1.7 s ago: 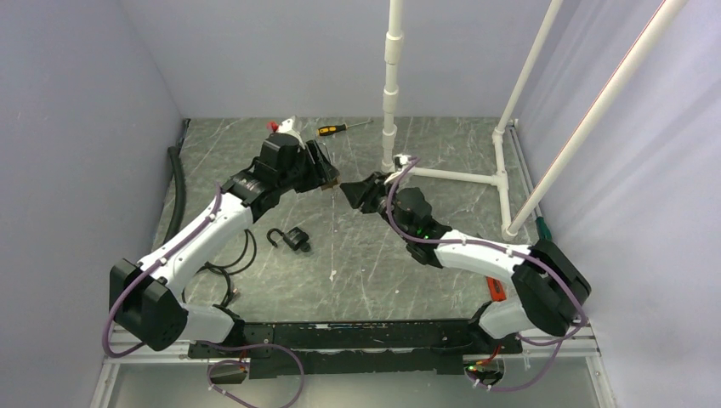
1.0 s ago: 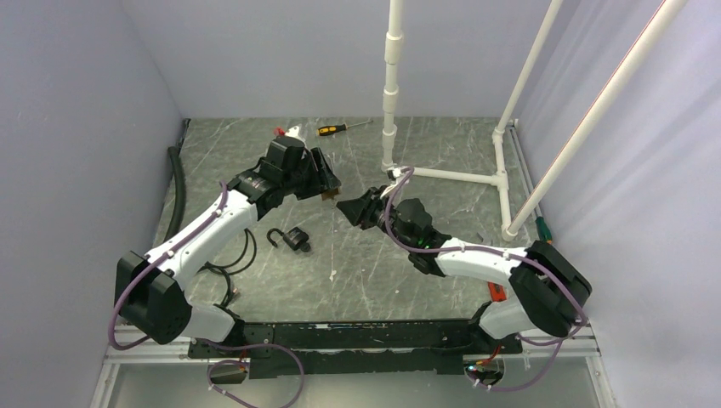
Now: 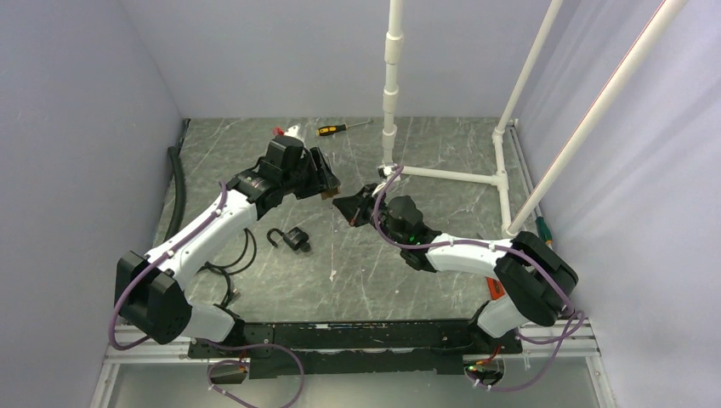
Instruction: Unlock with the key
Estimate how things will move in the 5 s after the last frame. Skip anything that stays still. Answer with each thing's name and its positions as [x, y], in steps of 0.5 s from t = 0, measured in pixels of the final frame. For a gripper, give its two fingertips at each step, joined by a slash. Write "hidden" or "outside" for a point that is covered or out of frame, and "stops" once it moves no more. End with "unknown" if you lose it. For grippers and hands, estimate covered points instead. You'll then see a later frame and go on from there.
small silver keys: hidden hidden hidden hidden [335, 203] [335, 205] [337, 209] [337, 210] [336, 212] [332, 220] [326, 225]
robot's left gripper: [322, 188]/[338, 182] [323, 187]/[339, 182] [322, 188]/[339, 183] [322, 188]/[339, 183] [322, 185]/[338, 180] [320, 181]/[335, 177] [325, 185]/[338, 183] [328, 185]/[340, 185] [330, 184]/[340, 187] [327, 195]/[337, 199] [316, 205]/[331, 204]
robot's right gripper: [334, 200]/[334, 200] [332, 198]/[334, 197] [331, 199]/[335, 198] [333, 199]/[333, 199] [333, 196]/[333, 196] [332, 193]/[332, 193] [336, 198]/[336, 198] [336, 199]/[336, 199] [334, 201]/[335, 201] [329, 216]/[331, 212] [334, 212]/[342, 201]

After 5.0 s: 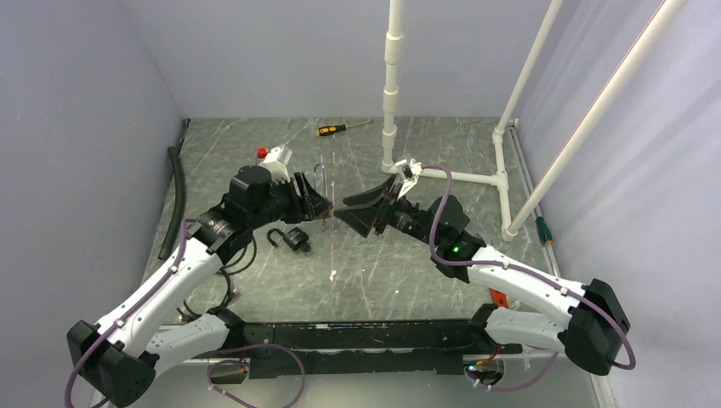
brass long-shackle padlock: [323, 196] [318, 191] [320, 194] [325, 190] [328, 188] [333, 193] [355, 207] [364, 236] [359, 249] stops
small silver keys: [326, 224] [324, 218] [328, 222] hidden hidden hidden hidden hidden hidden [372, 277] hidden
robot's left gripper: [316, 205]/[331, 204] [312, 199]/[327, 194] [318, 204]/[331, 196] [325, 203]/[337, 194] [330, 202]/[342, 193] [327, 207]/[346, 197] [326, 203]/[347, 211] [337, 220]/[351, 229] [340, 222]/[347, 227] [340, 234]/[341, 235] [337, 236]/[337, 236]
robot's right gripper: [335, 211]/[343, 199] [328, 217]/[346, 205] [326, 212]/[349, 202] [324, 203]/[341, 197] [328, 200]/[334, 198] [332, 205]/[337, 203] [360, 220]/[364, 218] [366, 249]/[369, 246] [360, 260]/[363, 256] stops

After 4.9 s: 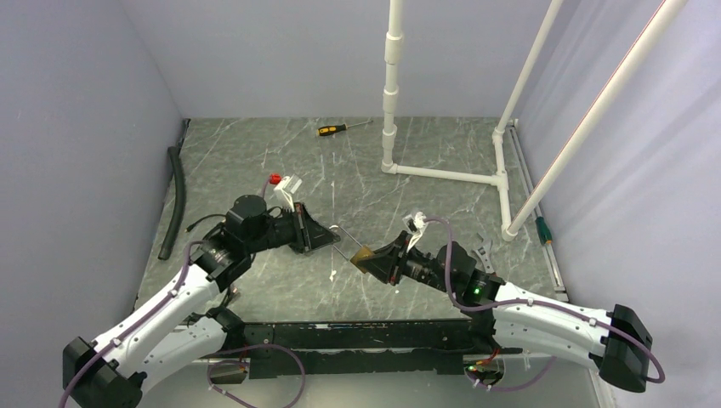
brass long-shackle padlock: [355, 250] [351, 252] [357, 251] [355, 251] [342, 253] [340, 253] [354, 248] [376, 239] [366, 246] [359, 248] [360, 247]
small silver keys: hidden hidden hidden hidden [348, 278] hidden hidden hidden hidden [368, 266] [371, 265]
robot's left gripper: [337, 236]/[337, 236] [331, 241]/[332, 241] [329, 244]/[335, 243] [325, 250]/[330, 249] [331, 264]/[331, 264] [339, 248]/[339, 248] [328, 247]/[332, 246] [310, 246]/[317, 245] [279, 211]/[291, 211] [266, 213]/[282, 216] [263, 213]/[279, 216]
robot's right gripper: [359, 259]/[361, 256] [354, 260]/[357, 257] [365, 262]/[370, 260] [360, 258]/[365, 255] [348, 259]/[353, 257] [333, 271]/[337, 270] [357, 250]/[360, 250] [374, 246]/[378, 246] [359, 254]/[362, 254] [347, 251]/[358, 253] [361, 241]/[374, 240]

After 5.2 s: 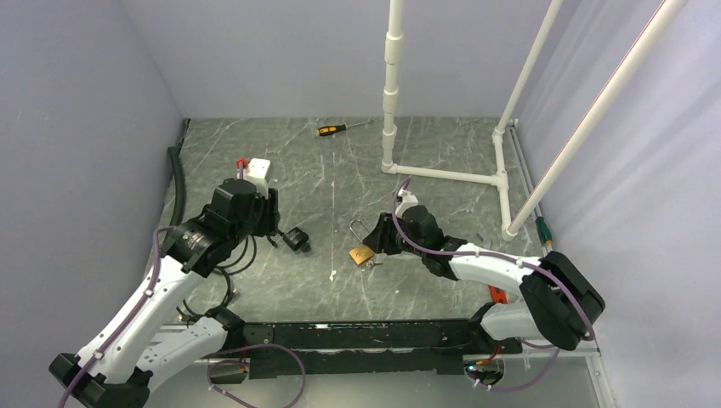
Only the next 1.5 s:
robot's right gripper: [364, 241]/[373, 240] [340, 253]/[360, 243] [365, 224]/[394, 210] [394, 231]/[426, 227]

